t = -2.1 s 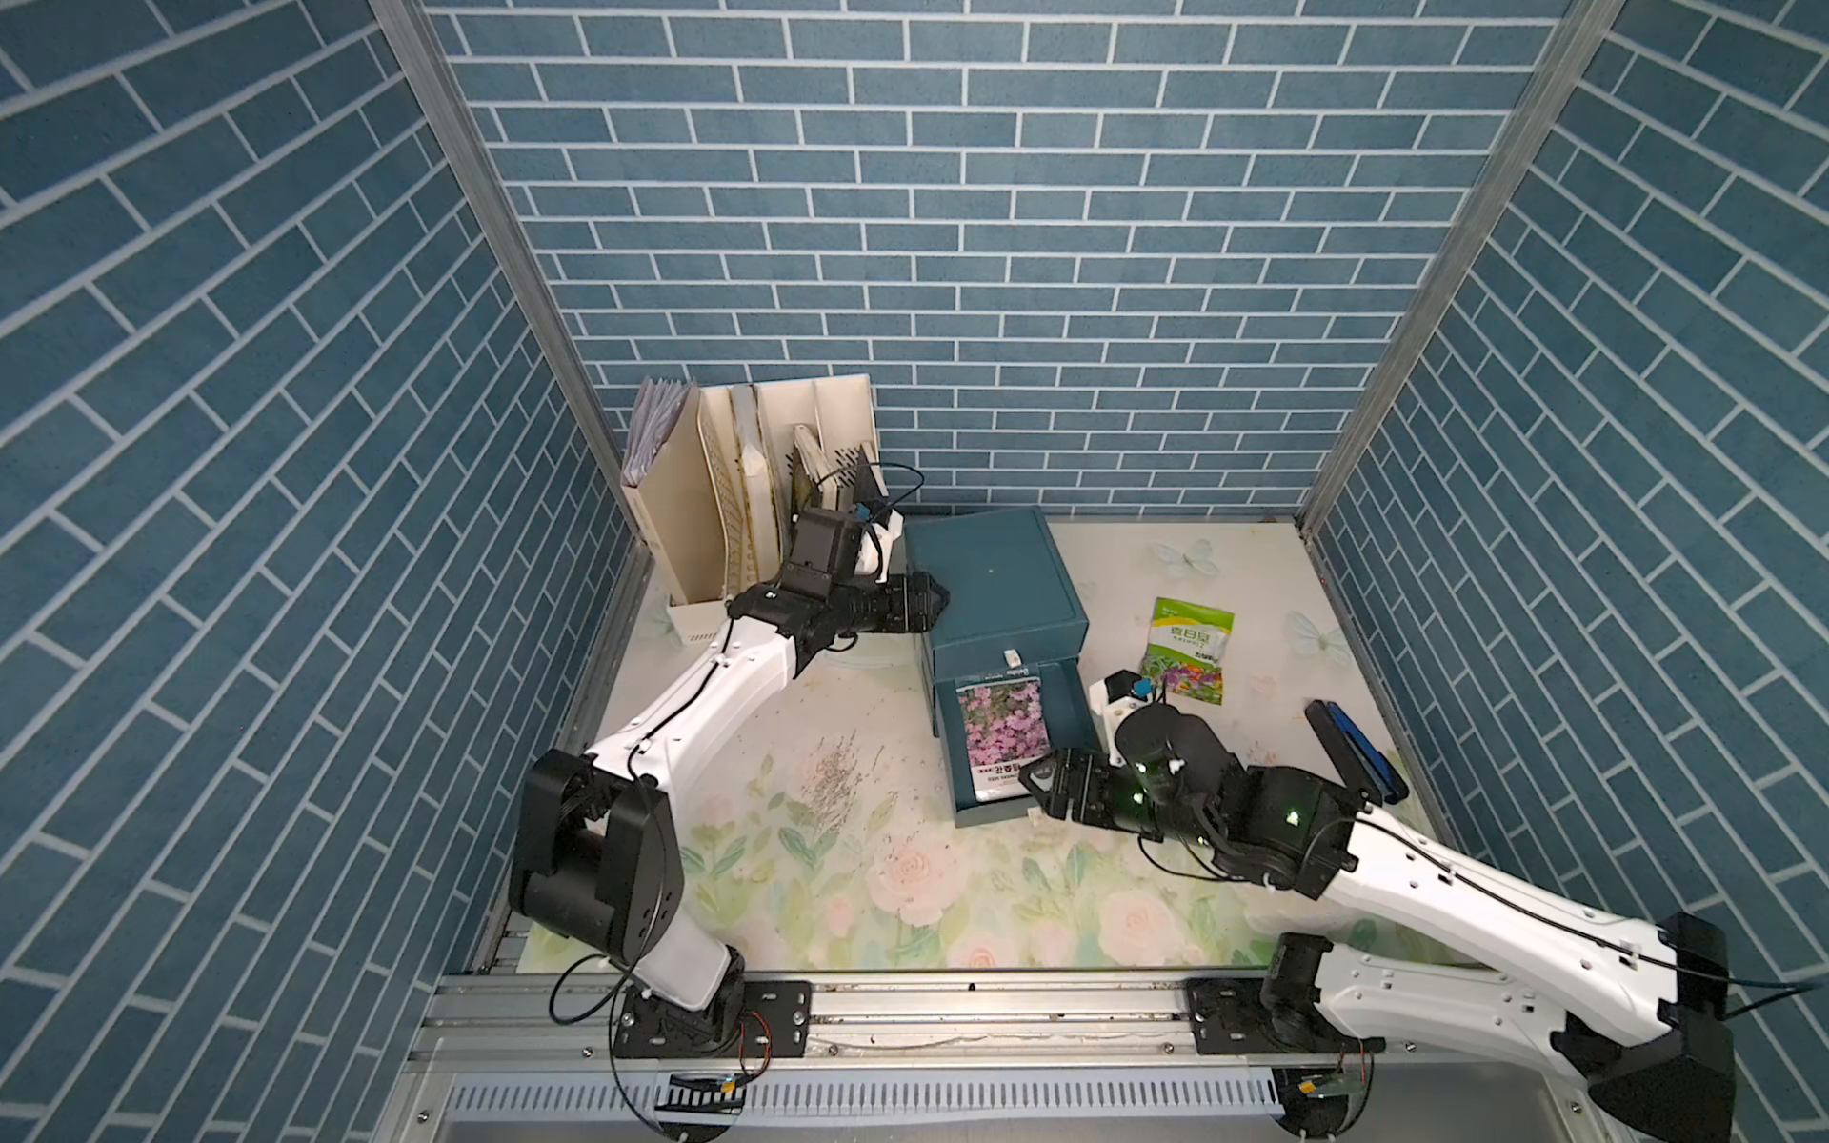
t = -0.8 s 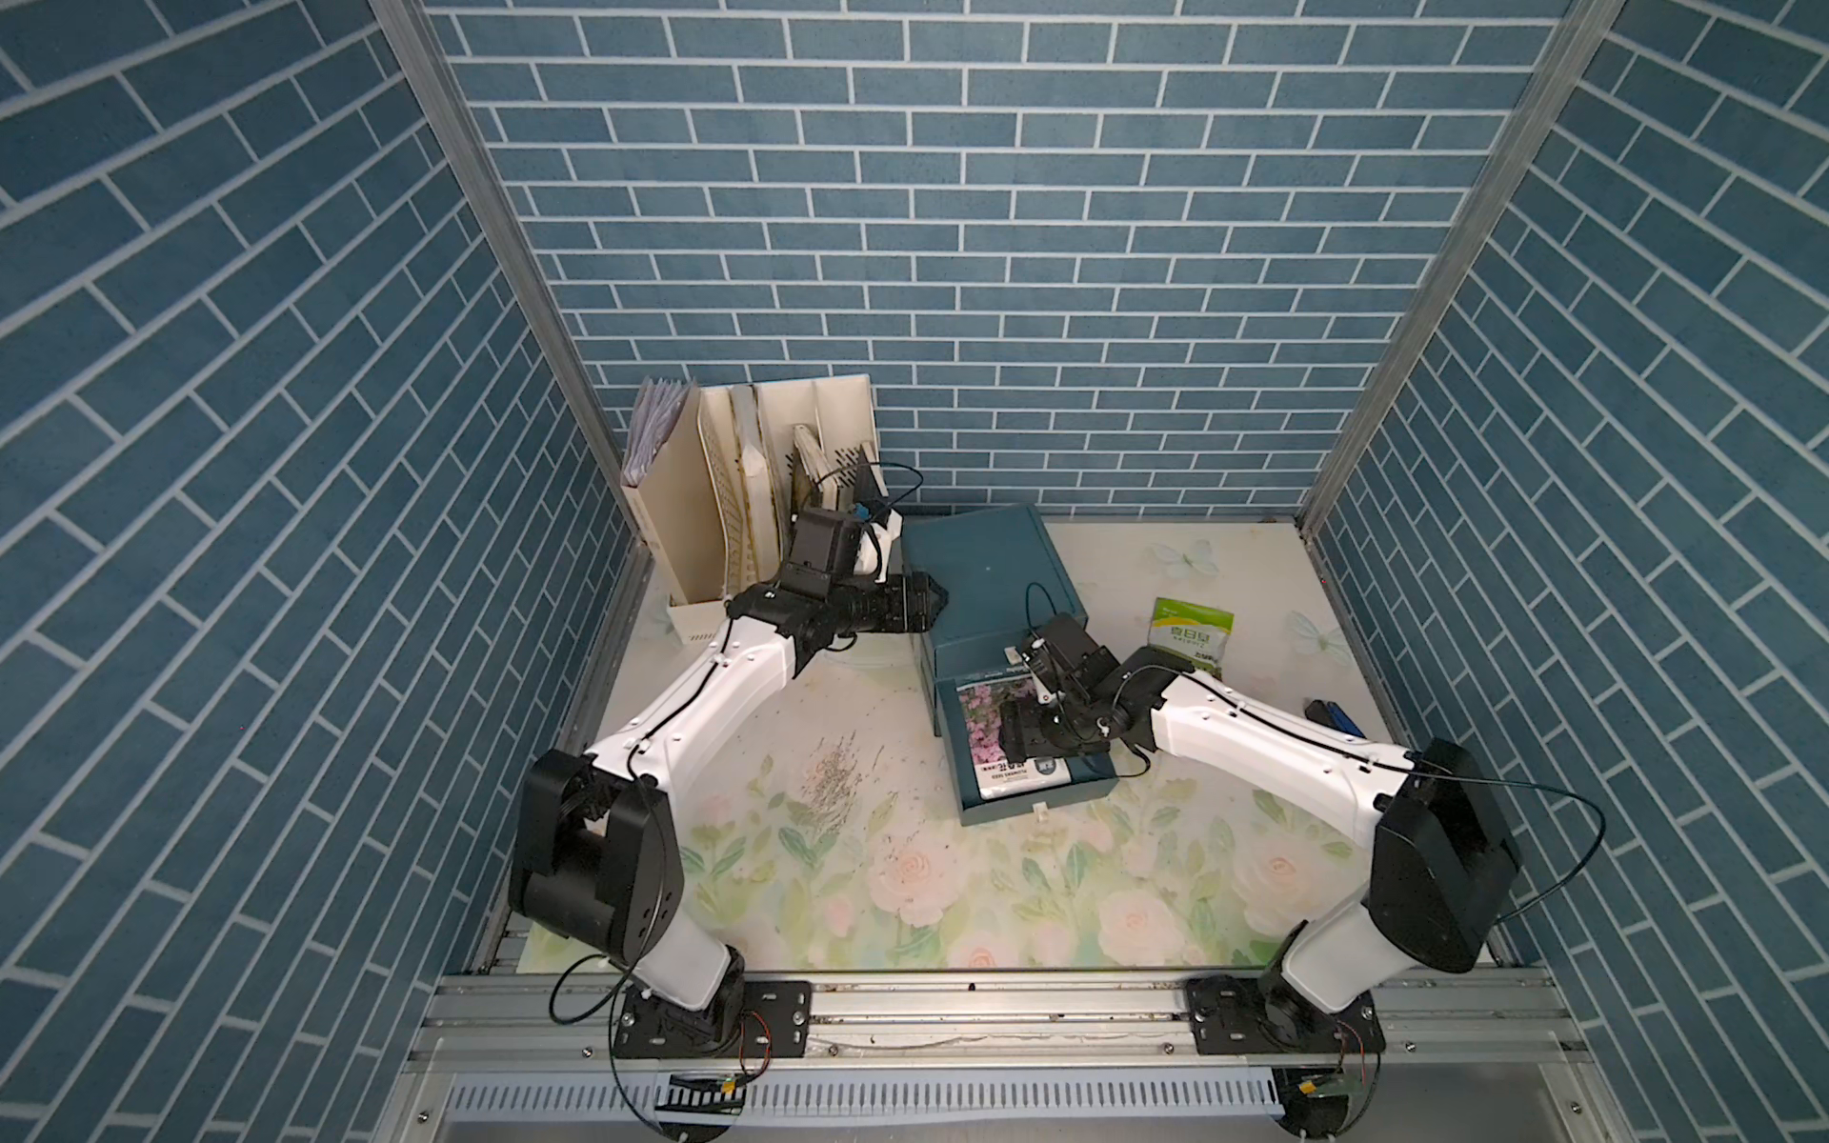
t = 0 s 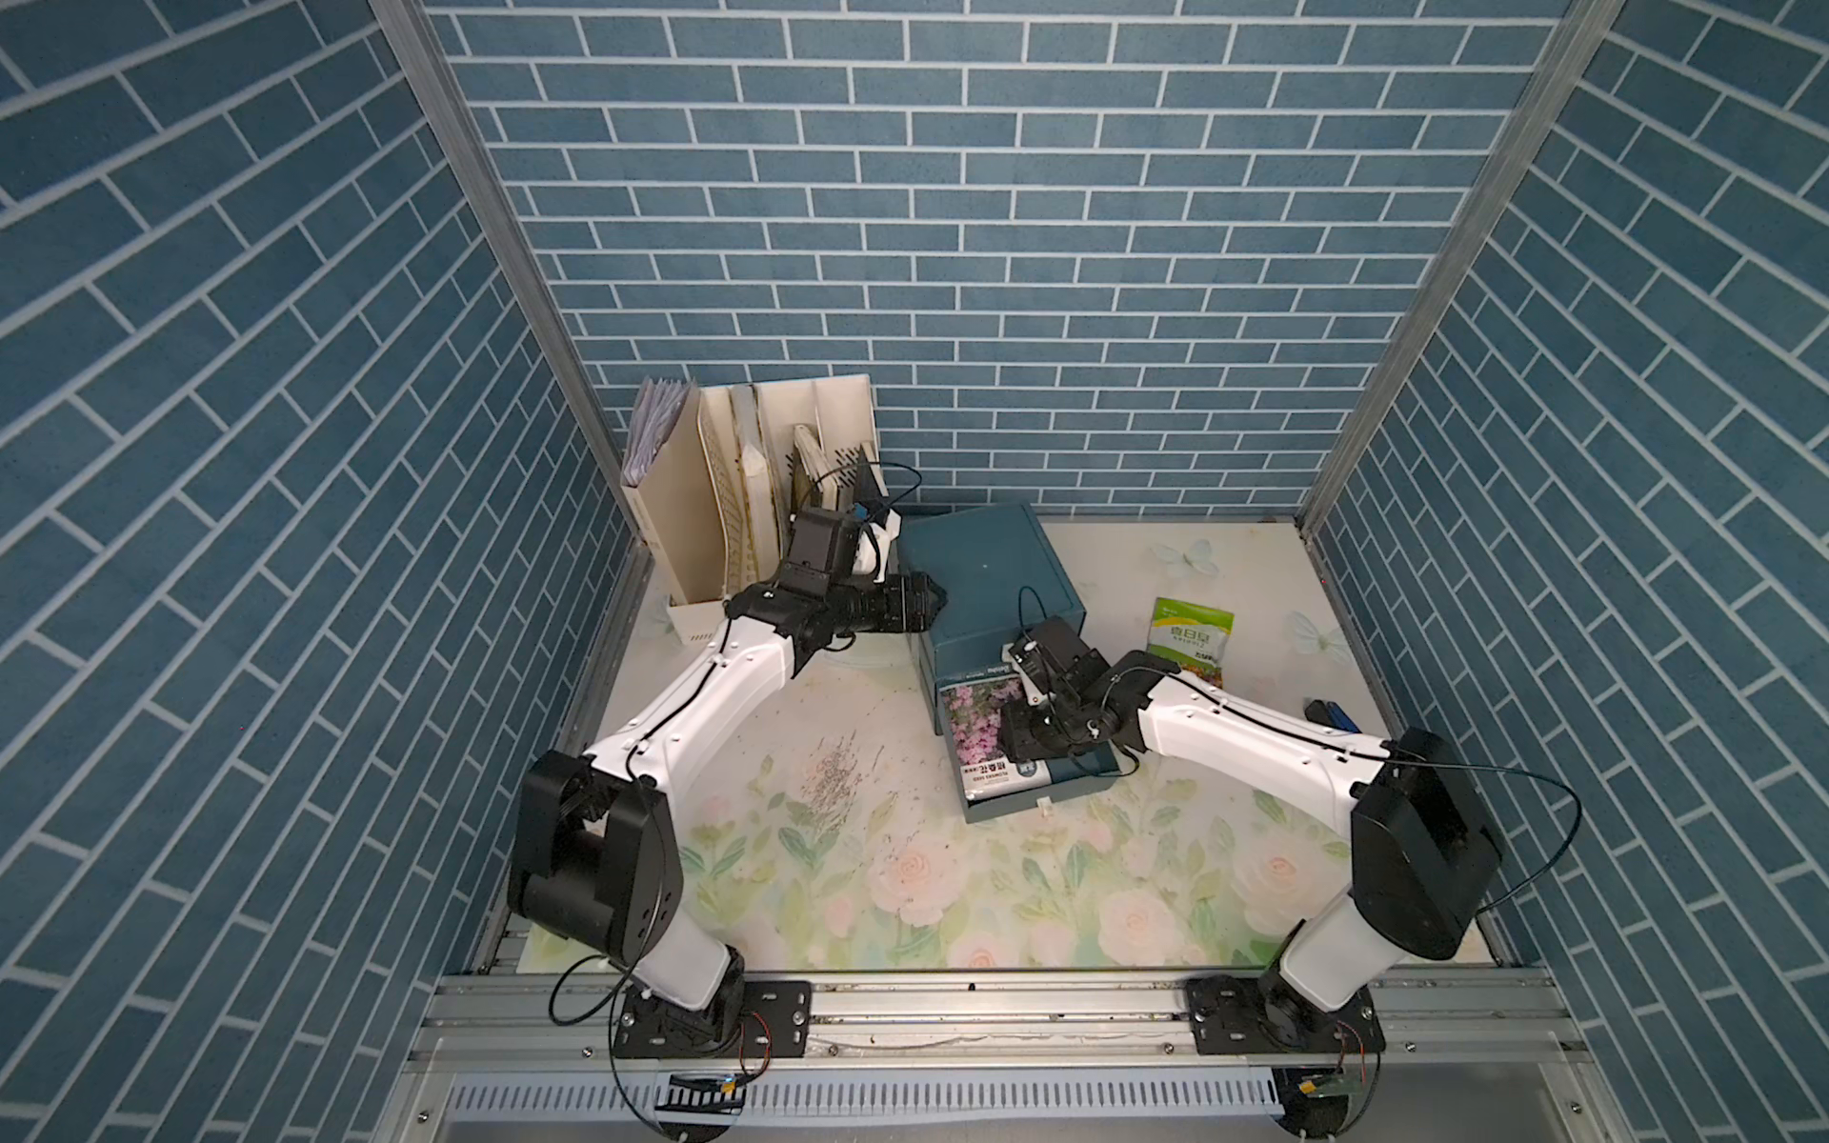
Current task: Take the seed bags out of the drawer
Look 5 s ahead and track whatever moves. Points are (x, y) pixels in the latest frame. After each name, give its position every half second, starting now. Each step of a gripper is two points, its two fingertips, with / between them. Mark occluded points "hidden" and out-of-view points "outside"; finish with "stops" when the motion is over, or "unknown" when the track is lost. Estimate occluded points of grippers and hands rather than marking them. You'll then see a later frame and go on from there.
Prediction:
pink flower seed bag: (994, 734) (989, 734) (992, 732) (997, 723) (1019, 728) (1084, 744) (1193, 726) (1246, 734) (1249, 772) stops
right gripper: (1000, 726)/(1003, 749) (1009, 726)/(1012, 749) (1012, 732)/(1015, 743) (1023, 723)/(1026, 734) (1052, 726)/(1054, 737) (1119, 745)/(1119, 756) (1213, 736)/(1213, 748) (1255, 732)/(1255, 743) (1260, 760)/(1260, 772) (1263, 763)/(1260, 774) (1252, 750)/(1247, 772)

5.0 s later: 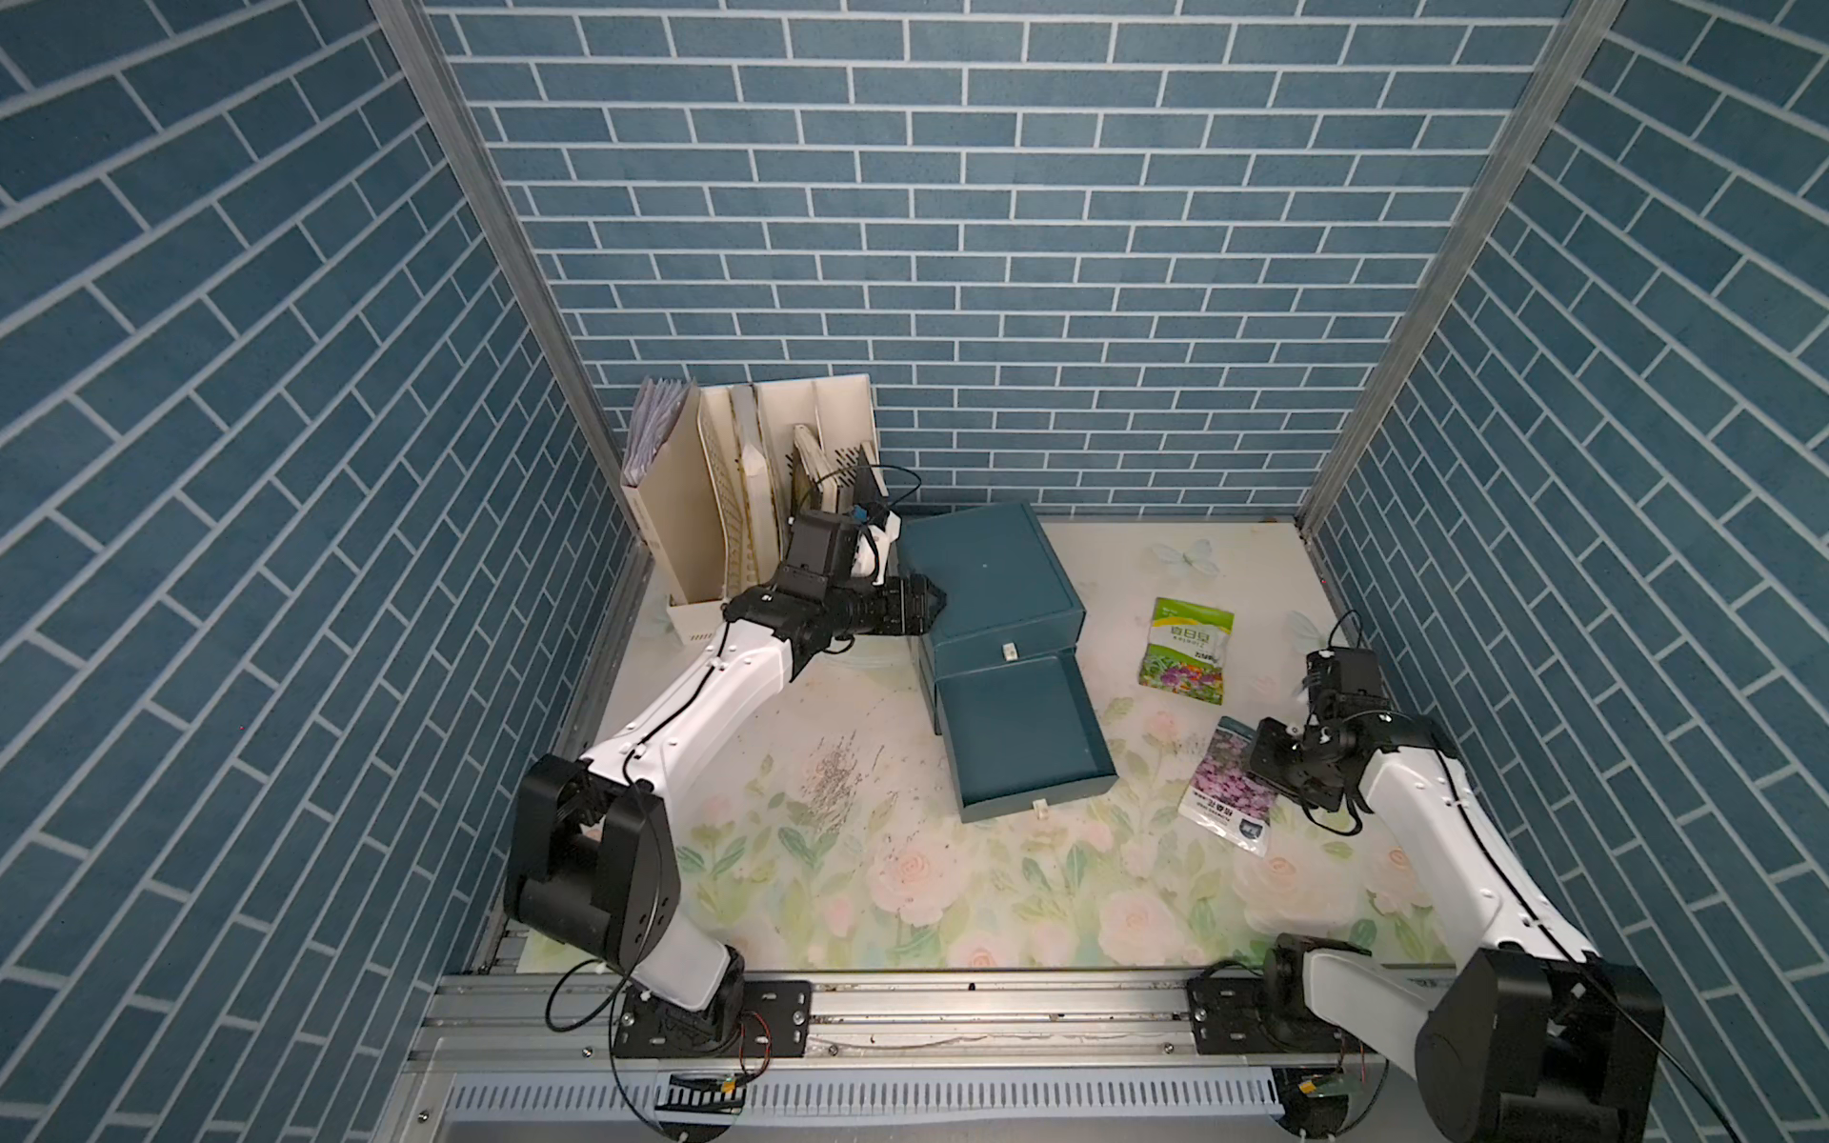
teal drawer: (1023, 734) (1023, 734) (1023, 734) (1023, 734) (1023, 734) (1023, 733) (1019, 716) (1011, 693) (1002, 668) (996, 648) (993, 638)
right gripper: (1252, 749)/(1246, 772) (1171, 736)/(1168, 754) (1090, 776)/(1088, 792) (1028, 823)/(1028, 837) (1016, 817)/(1016, 830) (1012, 807)/(1012, 818) (1014, 781)/(1014, 792) (1009, 755)/(1009, 767) (996, 727)/(996, 739) (985, 705)/(985, 716) (980, 697)/(980, 708)

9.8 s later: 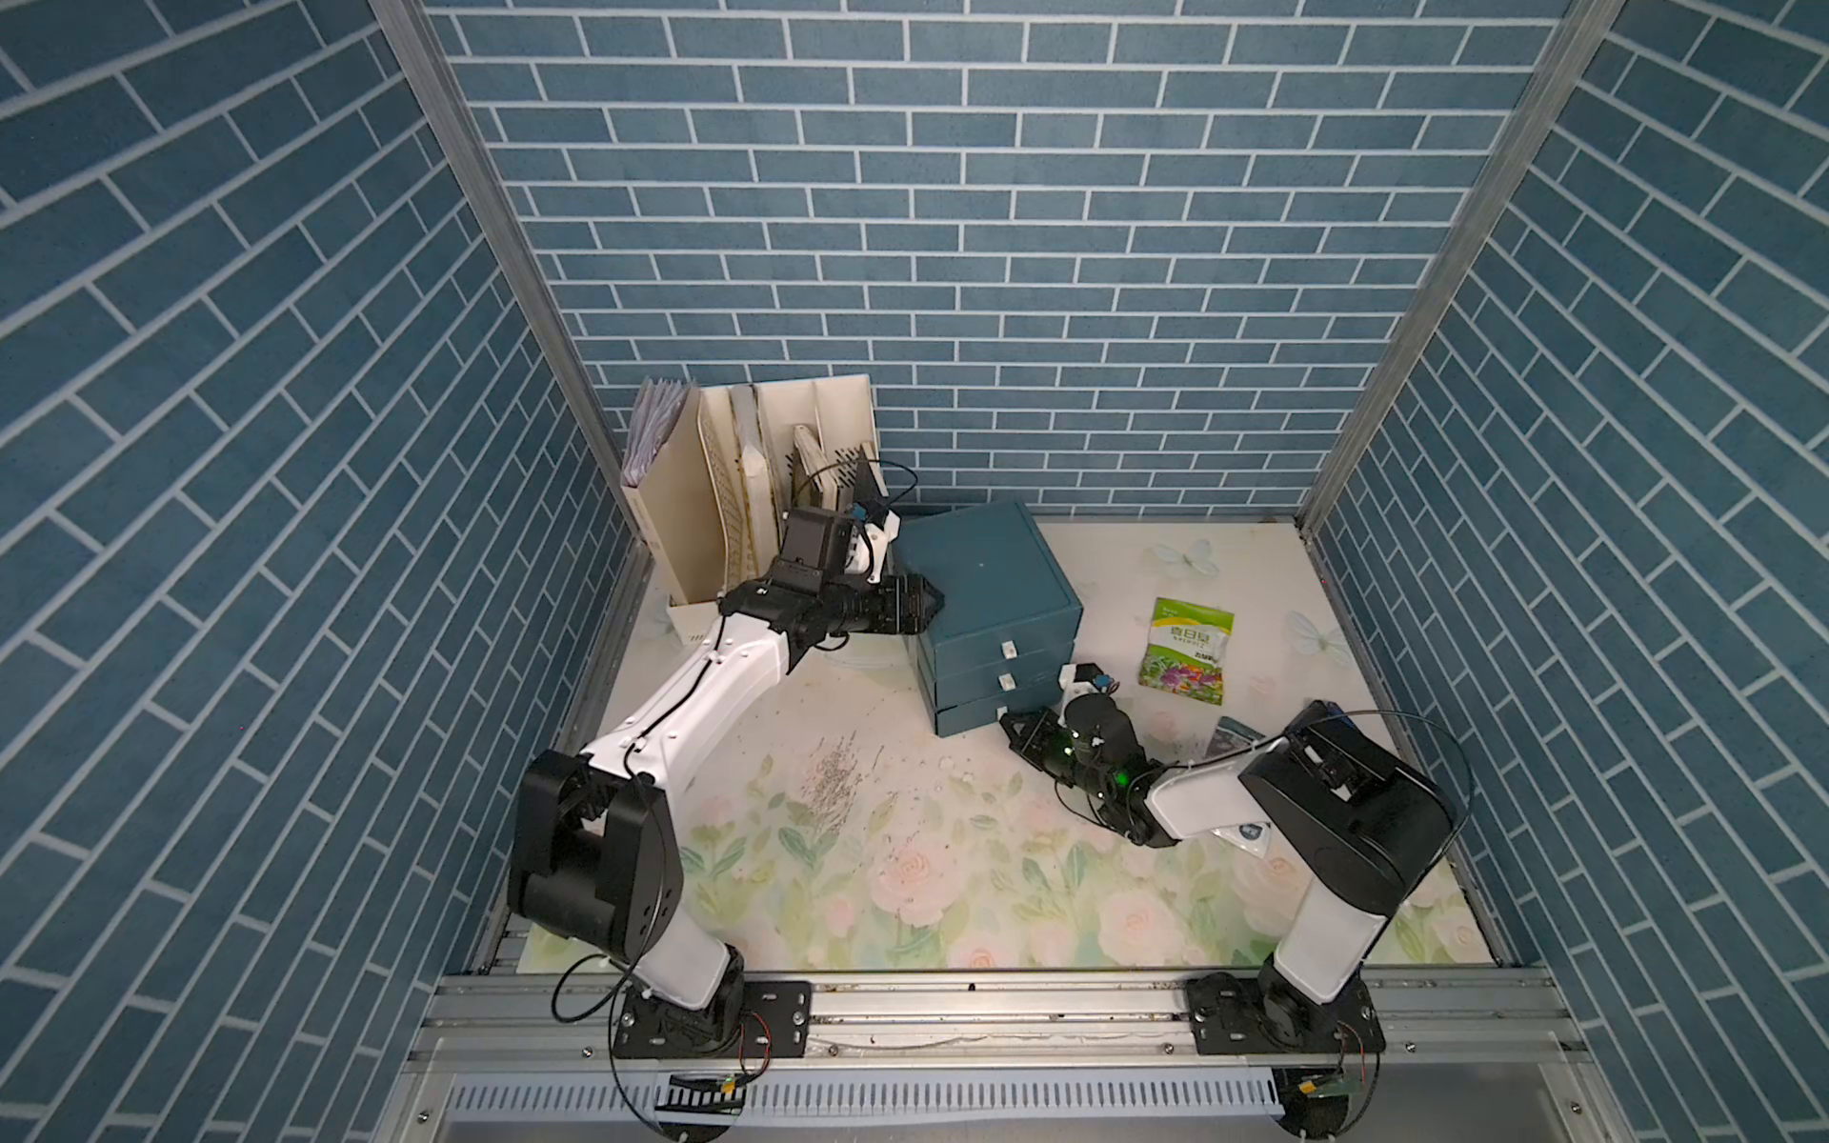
orange flower seed bag: hidden (992, 683) (998, 705) (1004, 729) (1009, 743) stops
teal drawer: (989, 663) (996, 683) (1004, 711) (1010, 734) (1015, 749) stops
right gripper: (1006, 717)/(1003, 723) (1013, 740)/(1010, 746) (1025, 769)/(1023, 775) (1035, 798)/(1033, 804) (1040, 813)/(1037, 821) (1042, 824)/(1039, 834) (1028, 804)/(1027, 818) (1013, 746)/(1013, 768) stops

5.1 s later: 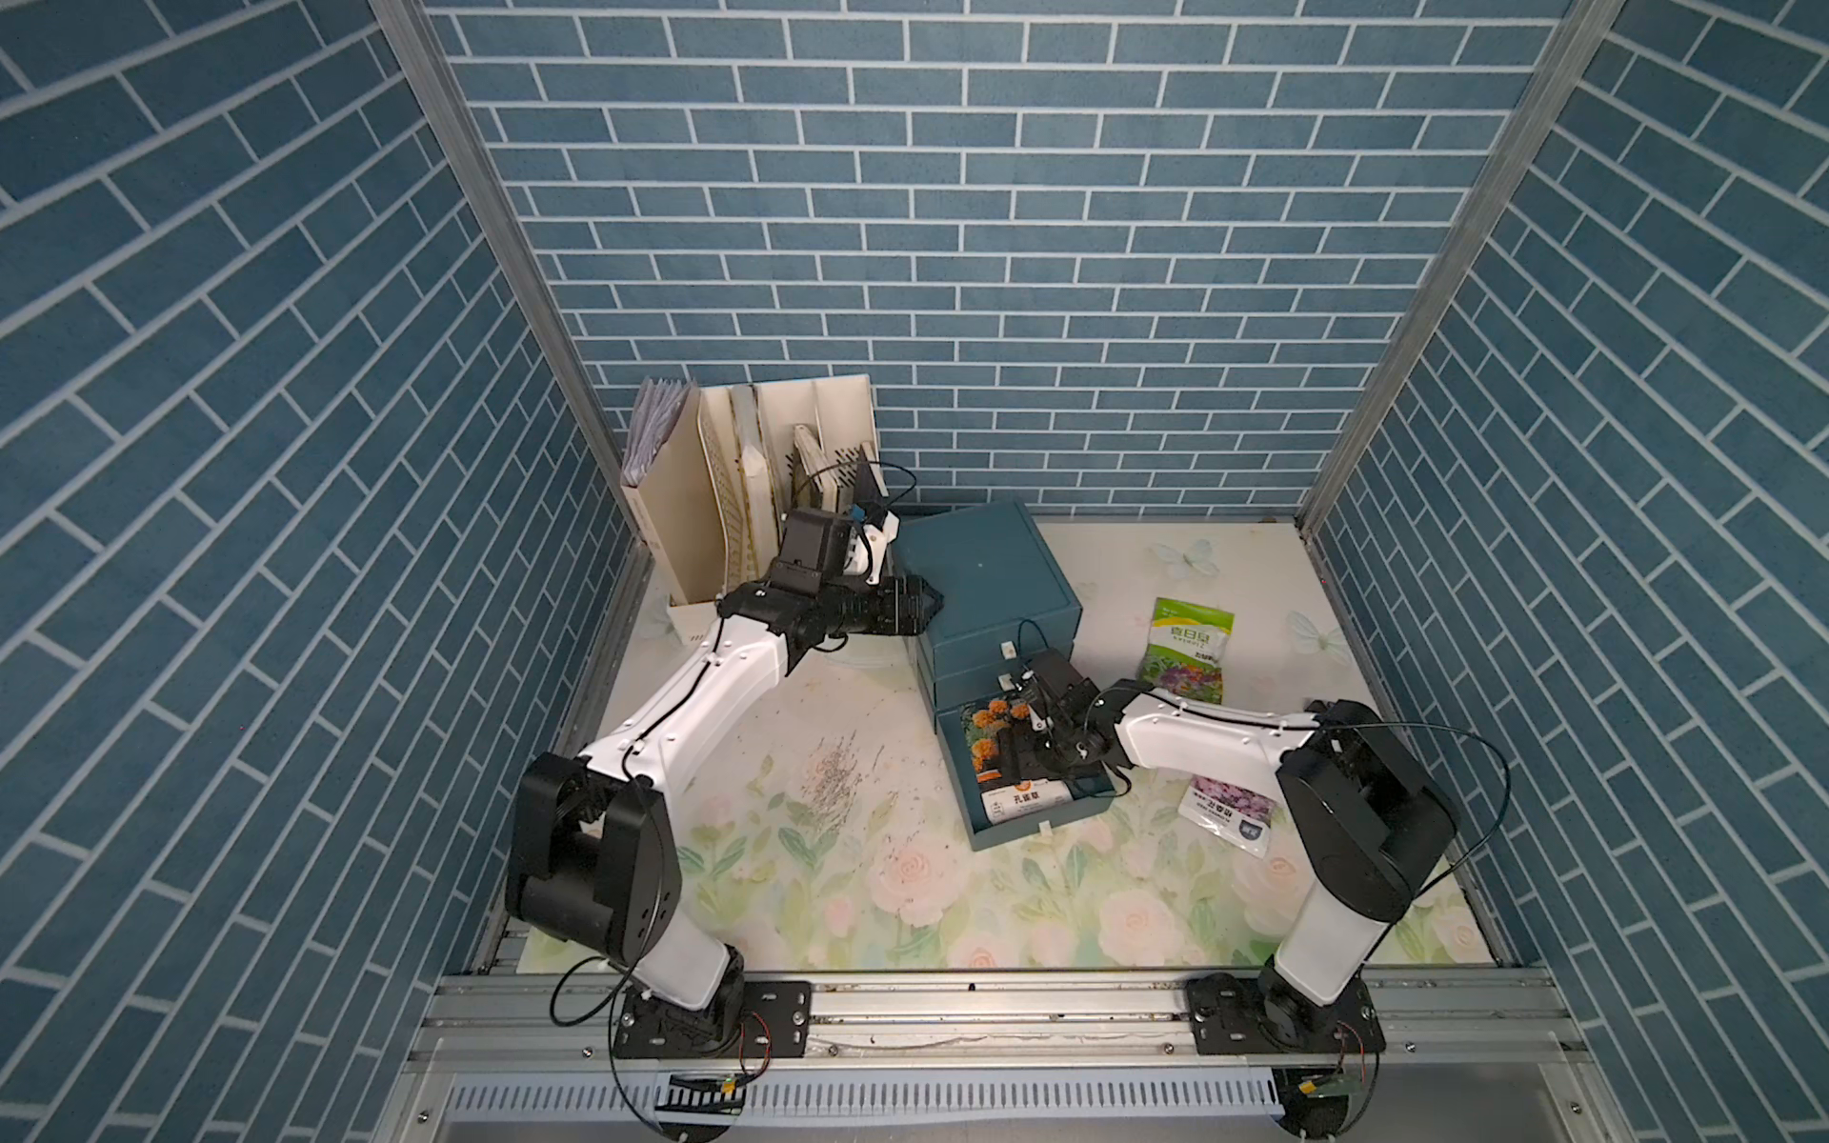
orange flower seed bag: (1012, 754) (992, 760) (989, 760) (989, 760) (992, 752) (1009, 746) (1049, 752) (1114, 728) (1159, 707) (1136, 701) (1123, 702)
right gripper: (1000, 740)/(1000, 766) (1000, 746)/(1003, 769) (1003, 749)/(1006, 769) (1003, 754)/(1006, 766) (1012, 746)/(1015, 757) (1032, 740)/(1034, 752) (1077, 754)/(1077, 766) (1136, 729)/(1136, 740) (1175, 704)/(1175, 716) (1148, 691)/(1148, 702) (1136, 686)/(1136, 698)

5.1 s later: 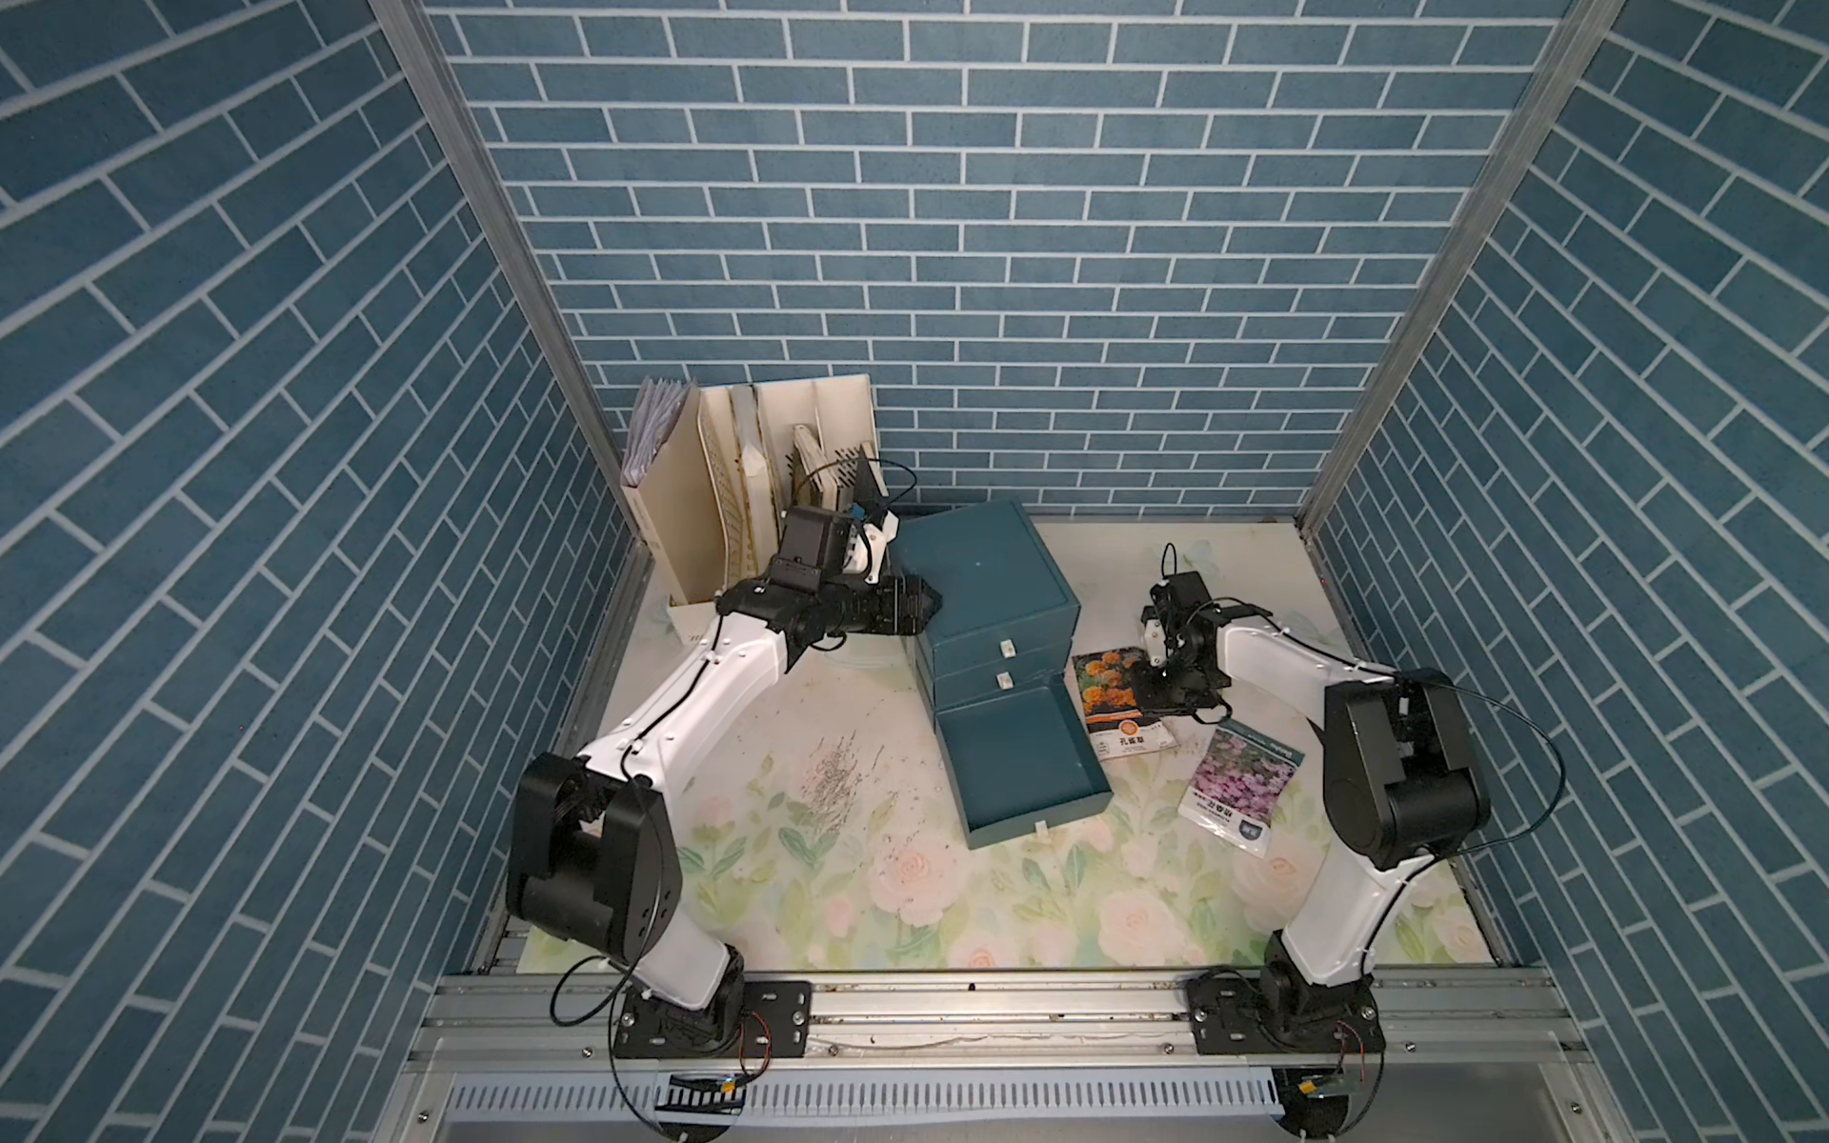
teal drawer: (1020, 760) (1020, 760) (1020, 760) (1020, 760) (1018, 757) (1017, 750) (1017, 737) (1013, 719) (1002, 696) (992, 674) (989, 666)
right gripper: (1135, 686)/(1135, 697) (1124, 676)/(1127, 698) (1085, 737)/(1087, 757) (1032, 840)/(1032, 857) (1017, 829)/(1017, 843) (1009, 816)/(1009, 828) (1011, 799)/(1011, 810) (1012, 777)/(1012, 789) (1004, 749)/(1004, 760) (992, 732)/(992, 743) (983, 726)/(983, 737)

